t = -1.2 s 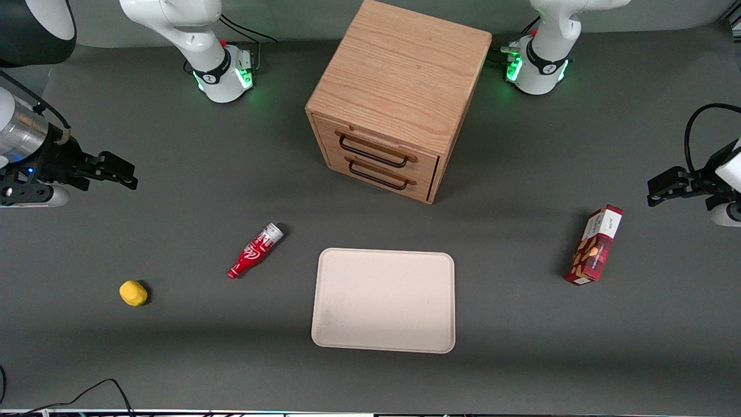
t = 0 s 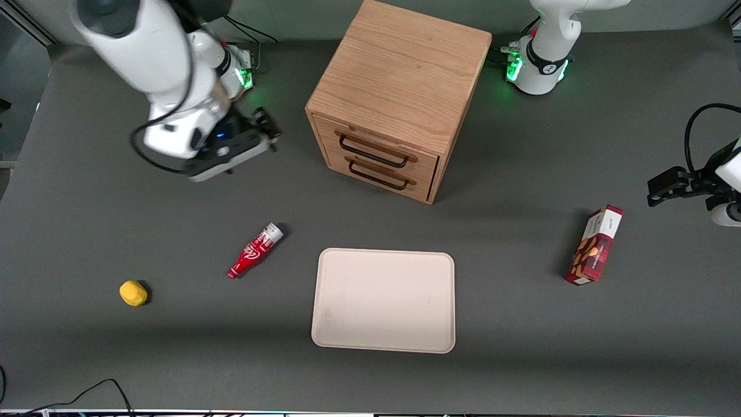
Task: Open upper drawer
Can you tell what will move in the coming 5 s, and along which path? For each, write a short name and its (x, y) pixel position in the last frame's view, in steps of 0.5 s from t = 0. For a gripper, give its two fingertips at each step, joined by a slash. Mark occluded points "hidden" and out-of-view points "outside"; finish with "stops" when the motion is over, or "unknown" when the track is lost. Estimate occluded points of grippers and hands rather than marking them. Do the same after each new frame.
wooden upper drawer with black handle: (393, 104) (393, 104) (393, 104) (392, 105) (391, 109) (389, 113) (386, 119) (375, 143) (368, 159) (361, 175) (354, 190)
left gripper: (280, 134)/(264, 112) (318, 138)/(306, 121) (356, 141)/(347, 131) (379, 147)/(375, 140) (377, 155)/(373, 148) (374, 163)/(371, 156) (369, 170)/(367, 163) (350, 194)/(348, 186) (337, 210)/(335, 202) (324, 226)/(322, 218) (313, 241)/(310, 233)

